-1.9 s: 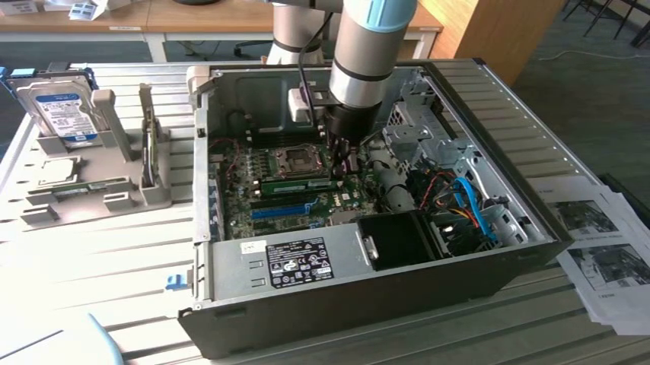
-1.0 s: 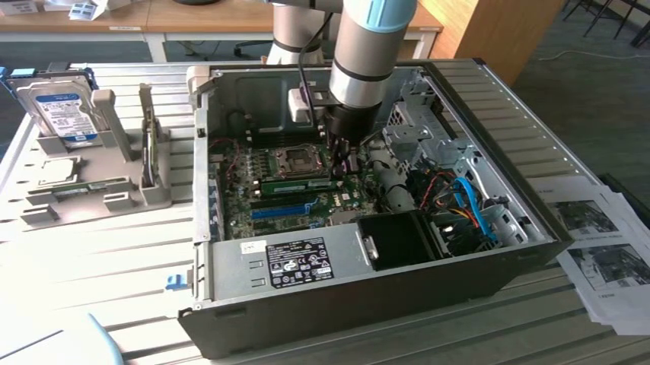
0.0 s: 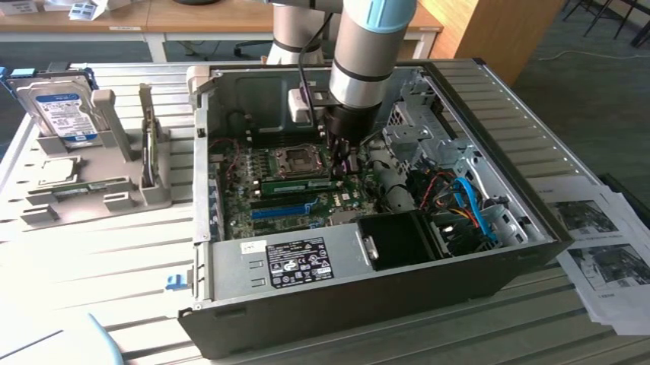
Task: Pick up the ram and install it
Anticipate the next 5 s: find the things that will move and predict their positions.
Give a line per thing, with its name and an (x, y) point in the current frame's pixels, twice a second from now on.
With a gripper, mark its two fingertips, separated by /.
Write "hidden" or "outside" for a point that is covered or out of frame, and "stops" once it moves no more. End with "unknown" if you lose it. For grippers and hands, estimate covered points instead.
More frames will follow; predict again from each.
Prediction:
black robot gripper: (333, 180)/(332, 177) (333, 180)/(332, 177) (333, 179)/(332, 176) (333, 177)/(332, 174) (334, 175)/(333, 172) (334, 173)/(333, 170) (334, 172)/(333, 169) (334, 172)/(333, 169) (333, 172)/(332, 169) (328, 172)/(327, 169) (320, 173)/(319, 170)

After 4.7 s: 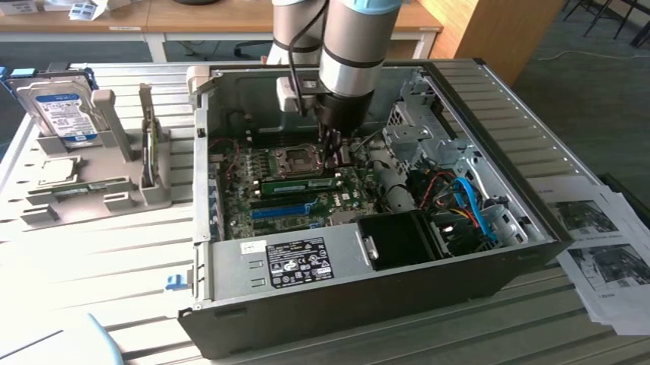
black robot gripper: (326, 172)/(325, 169) (316, 173)/(315, 170) (308, 174)/(307, 171) (301, 175)/(300, 172) (294, 175)/(292, 172) (291, 176)/(291, 173) (289, 176)/(289, 173) (287, 177)/(287, 174) stops

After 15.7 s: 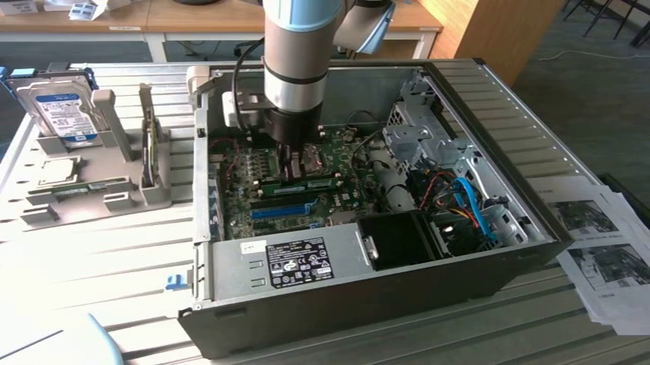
black robot gripper: (284, 184)/(284, 180) (284, 181)/(284, 178) (284, 176)/(284, 173) (284, 171)/(284, 168) (284, 166)/(284, 163) (284, 161)/(284, 158) (284, 156)/(284, 152) (284, 150)/(284, 147) (284, 143)/(284, 140) (285, 135)/(285, 132) (285, 126)/(285, 123)

